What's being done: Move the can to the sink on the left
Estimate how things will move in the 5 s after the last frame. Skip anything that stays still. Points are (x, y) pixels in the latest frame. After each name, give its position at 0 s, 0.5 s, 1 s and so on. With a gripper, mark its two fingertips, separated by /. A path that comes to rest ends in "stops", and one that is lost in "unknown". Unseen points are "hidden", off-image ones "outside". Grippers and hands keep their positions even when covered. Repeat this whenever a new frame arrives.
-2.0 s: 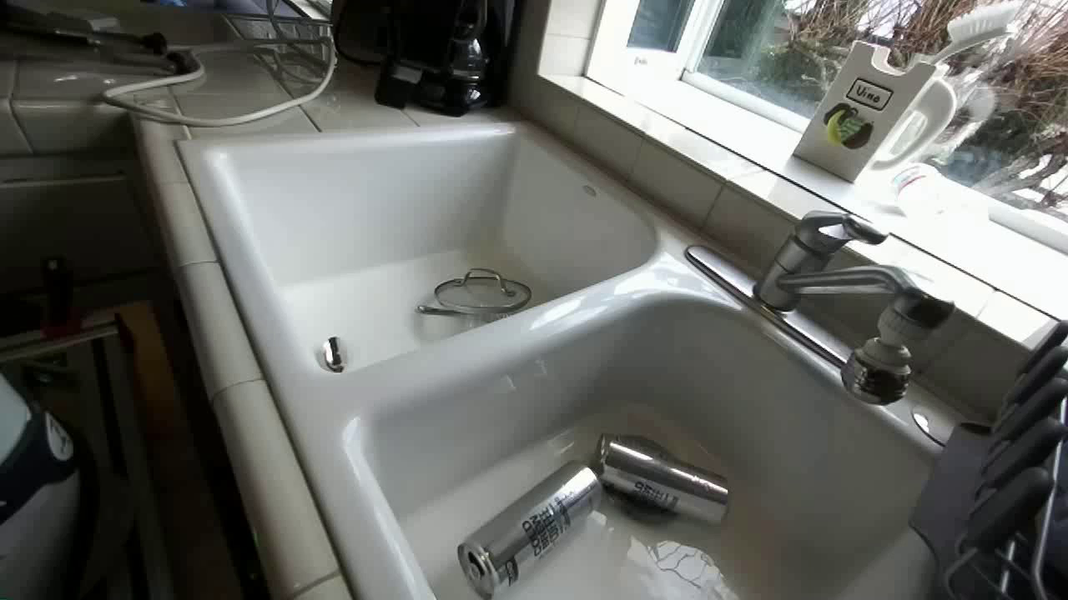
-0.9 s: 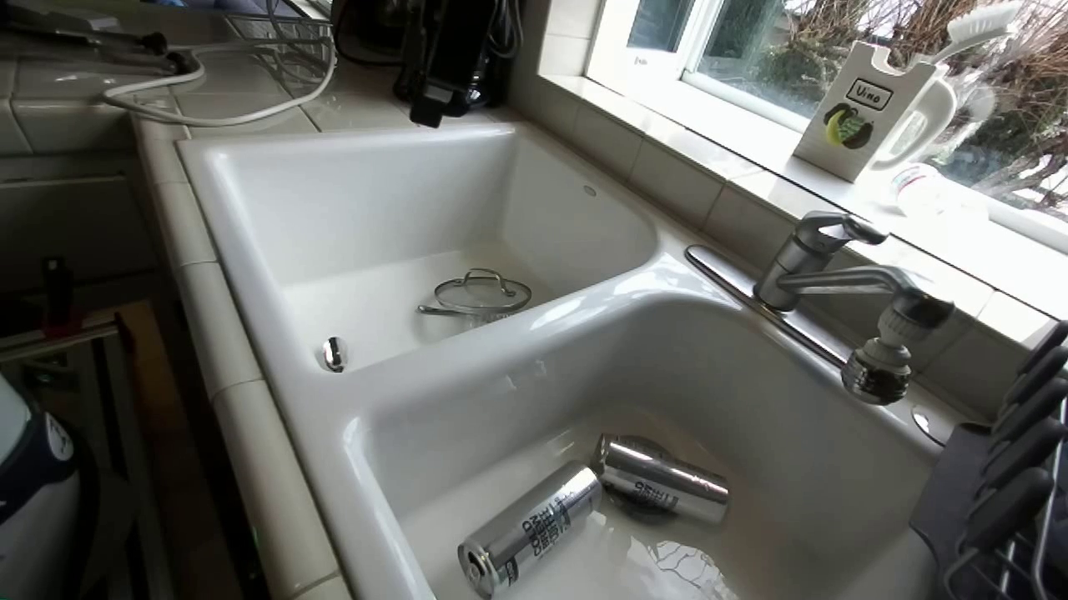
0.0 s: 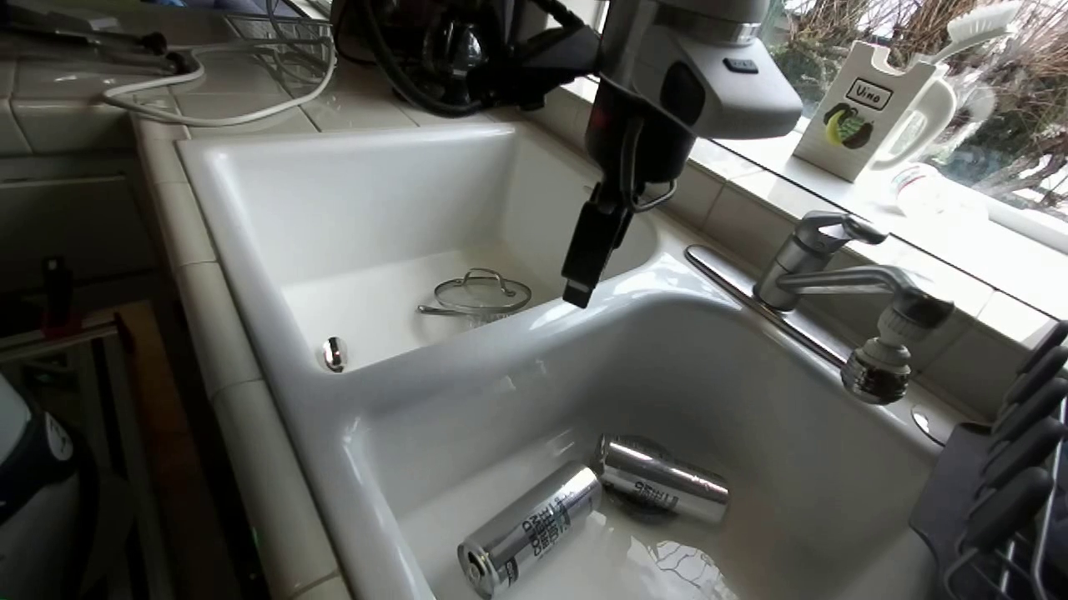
gripper: (577, 301)/(602, 248) (594, 388)/(637, 339) (595, 426)/(651, 383) (621, 438)/(669, 391) (636, 432)/(676, 380) (635, 430)/(653, 369) (662, 487)/(672, 421) (663, 482)/(672, 416) (643, 468)/(651, 404) (621, 483)/(631, 420) (619, 492)/(631, 426)

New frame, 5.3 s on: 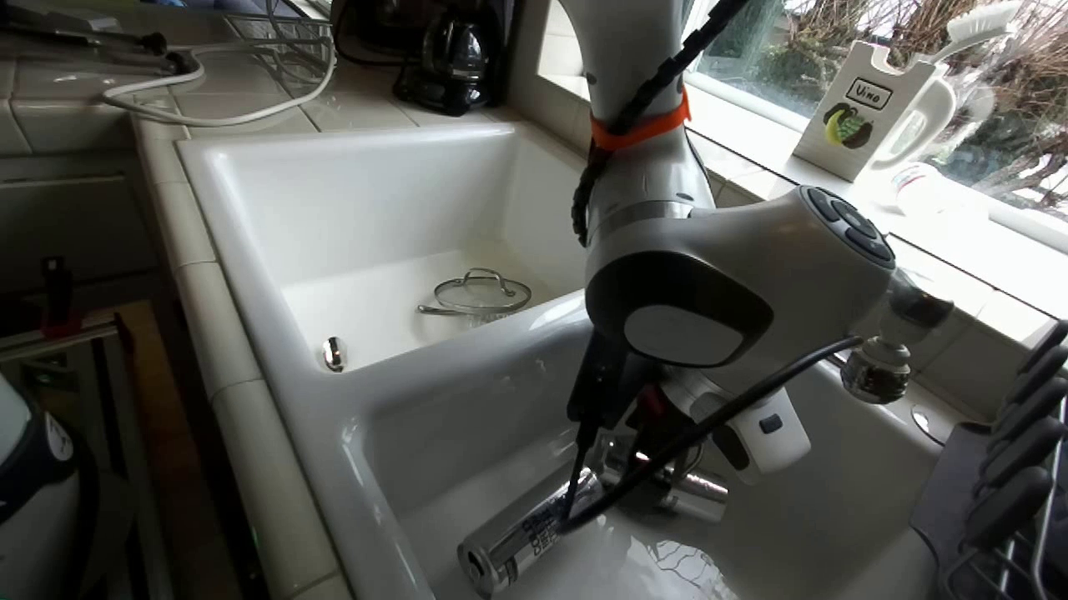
silver drink can: (662, 478) (662, 478) (664, 475) (664, 473) (670, 462) (678, 447) (687, 424) (700, 374) (712, 308) (663, 229) (564, 191)
gripper: (618, 495)/(631, 428) (619, 490)/(633, 425) (619, 480)/(629, 430) (621, 472)/(628, 440) (622, 465)/(628, 432) (629, 445)/(634, 411) (633, 437)/(637, 399) (643, 394)/(644, 354) (654, 337)/(651, 297) (619, 262)/(611, 227) (528, 222)/(514, 194)

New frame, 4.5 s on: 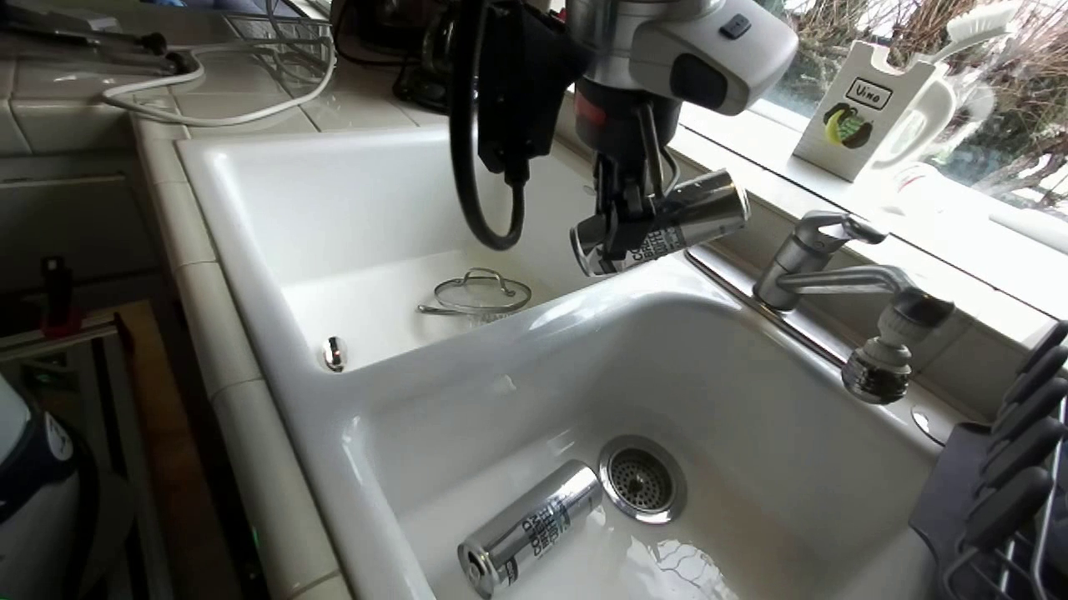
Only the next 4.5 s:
silver drink can: (659, 223) (557, 189) (538, 182) (524, 177) (512, 193) (506, 250) (503, 268) (485, 272) (434, 274) (386, 282)
gripper: (614, 258)/(606, 224) (523, 220)/(509, 192) (525, 220)/(511, 192) (508, 177)/(491, 149) (488, 215)/(477, 187) (475, 267)/(470, 240) (477, 280)/(476, 255) (473, 283)/(473, 255) (492, 282)/(486, 235) (544, 229)/(507, 187)

